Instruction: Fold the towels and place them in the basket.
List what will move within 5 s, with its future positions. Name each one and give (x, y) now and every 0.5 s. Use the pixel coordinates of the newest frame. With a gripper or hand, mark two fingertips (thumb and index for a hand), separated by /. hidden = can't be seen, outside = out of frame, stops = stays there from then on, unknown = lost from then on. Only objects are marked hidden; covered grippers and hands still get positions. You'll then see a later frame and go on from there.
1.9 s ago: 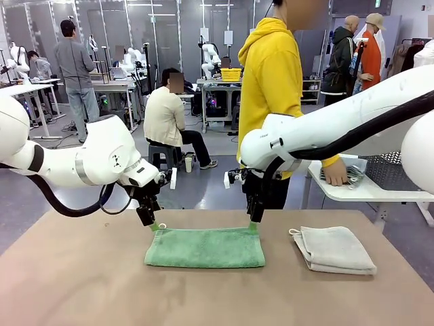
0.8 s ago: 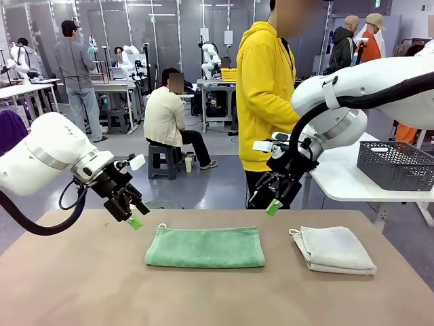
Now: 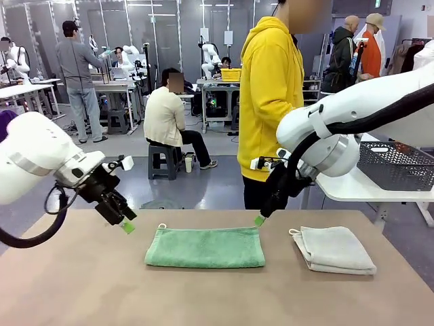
green towel: (205, 247) (205, 247) (205, 247) (205, 247) (205, 247) (205, 247) (205, 247) (207, 247) (210, 247) (213, 247) (222, 247)
dark plastic basket: (397, 166) (397, 166) (399, 166) (401, 166) (403, 166) hidden hidden hidden hidden (329, 140) hidden
hand on the left: outside (363, 171)/(363, 180) outside outside outside outside (321, 194)/(316, 202) (346, 182)/(341, 189) (350, 178)/(347, 184) outside outside
robot's left gripper: (133, 229)/(136, 217) (114, 222)/(106, 211) stops
robot's right gripper: (264, 214)/(256, 223) (270, 224)/(250, 226) (268, 224)/(247, 224) (269, 234)/(244, 234) (271, 243)/(244, 241) (271, 242)/(244, 242) (271, 245)/(244, 245) (259, 249)/(253, 249) (257, 245)/(252, 245) (255, 244)/(253, 244) (261, 241)/(259, 241)

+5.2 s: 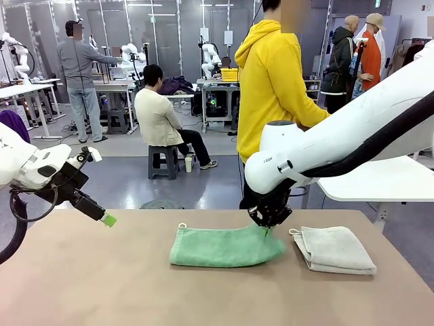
green towel: (227, 247) (238, 243) (228, 244) (220, 246) (216, 247) stops
robot's right gripper: (270, 233)/(268, 233) (272, 219)/(270, 219) (241, 217)/(239, 218) (223, 227)/(221, 227) (208, 236)/(205, 236) (215, 234)/(190, 235) (212, 232)/(188, 231) (219, 228)/(191, 227) stops

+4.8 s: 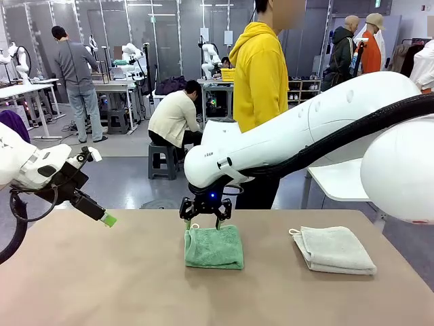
green towel: (214, 247) (214, 247) (214, 247) (214, 247) (214, 247) (214, 247) (214, 247) (210, 247) (204, 247) stops
robot's right gripper: (216, 229)/(188, 228) (215, 226)/(187, 225) (240, 222)/(212, 216) (252, 235)/(230, 223) (250, 244)/(231, 229) (245, 247)/(227, 231) (240, 248)/(222, 232) (224, 245)/(222, 243) stops

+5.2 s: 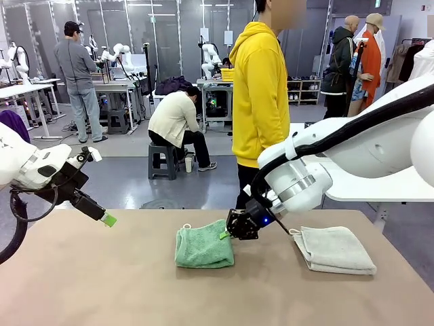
green towel: (205, 246) (236, 235) (267, 224) (285, 224) (304, 223) (322, 223) (331, 233) (333, 236) stops
hand on the left: outside outside (285, 170)/(279, 174) (271, 175)/(265, 179) (257, 180)/(252, 184) (243, 185)/(238, 190) (222, 194)/(217, 199) (230, 189)/(226, 193) (238, 184)/(234, 188) (243, 182)/(239, 186) (248, 180)/(244, 184)
hand on the right: outside outside outside outside outside (266, 168)/(267, 173) (266, 175)/(267, 179) (272, 173)/(273, 177) (277, 172)/(279, 176) (280, 171)/(281, 175) (283, 170)/(283, 175)
robot's right gripper: (222, 240)/(221, 239) (243, 220)/(242, 219) (271, 204)/(270, 203) (302, 195)/(301, 194) (321, 195)/(321, 194) (331, 207)/(330, 206) (348, 222)/(344, 219) (361, 231)/(341, 219) (368, 221)/(345, 213) stops

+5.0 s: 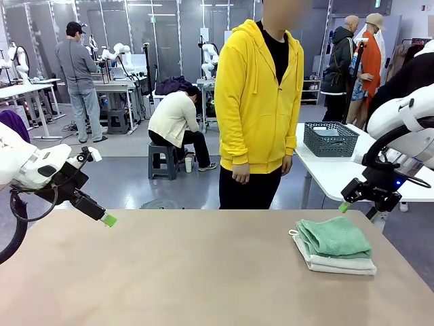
green towel: (334, 238) (334, 238) (334, 238) (334, 238) (335, 239) (340, 233) (353, 192) (346, 116) (322, 115) (328, 119) (328, 127)
light grey towel: (334, 251) (334, 251) (334, 251) (334, 251) (335, 251) (338, 246) (346, 201) (343, 124) (322, 120) (328, 124) hidden
hand on the left: (248, 180)/(244, 184) (253, 180)/(248, 184) (259, 187)/(254, 191) (262, 195)/(258, 200) (294, 195)/(289, 205) (323, 229)/(303, 248) (336, 178)/(330, 197) (352, 118)/(351, 128) (331, 118)/(329, 125) (313, 130)/(312, 136) (290, 164)/(284, 170)
hand on the right: (283, 170)/(283, 175) (284, 170)/(285, 174) (283, 171)/(283, 175) (283, 177)/(283, 181) (282, 177)/(283, 181) outside outside (351, 105)/(361, 106) outside outside (325, 129)/(337, 123)
robot's left gripper: (113, 222)/(104, 211) (113, 222)/(104, 211) (113, 222)/(104, 211) (110, 218)/(102, 209) (50, 187)/(51, 184) outside/(2, 183) outside outside stops
robot's right gripper: (368, 219)/(343, 211) (368, 219)/(343, 211) (368, 219)/(343, 211) (365, 204)/(342, 200) (378, 181)/(365, 190) (403, 188)/(404, 190) (433, 208)/outside (432, 208)/outside stops

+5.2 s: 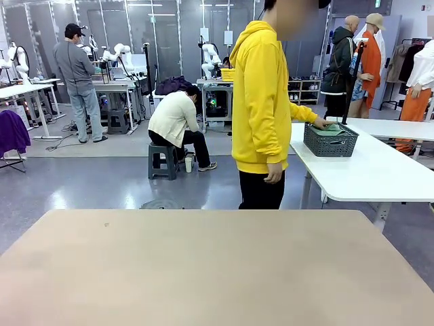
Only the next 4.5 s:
hand on the left: (281, 178)/(273, 183) (288, 177)/(280, 182) (293, 179)/(284, 185) (294, 179)/(285, 186) (292, 180)/(283, 187) (291, 180)/(281, 187) (288, 171)/(280, 176) (290, 168)/(281, 174) (284, 173)/(276, 178) (279, 177)/(271, 182)
hand on the right: (325, 129)/(337, 123) (316, 124)/(325, 120) (301, 125)/(306, 123) outside outside outside outside outside outside outside

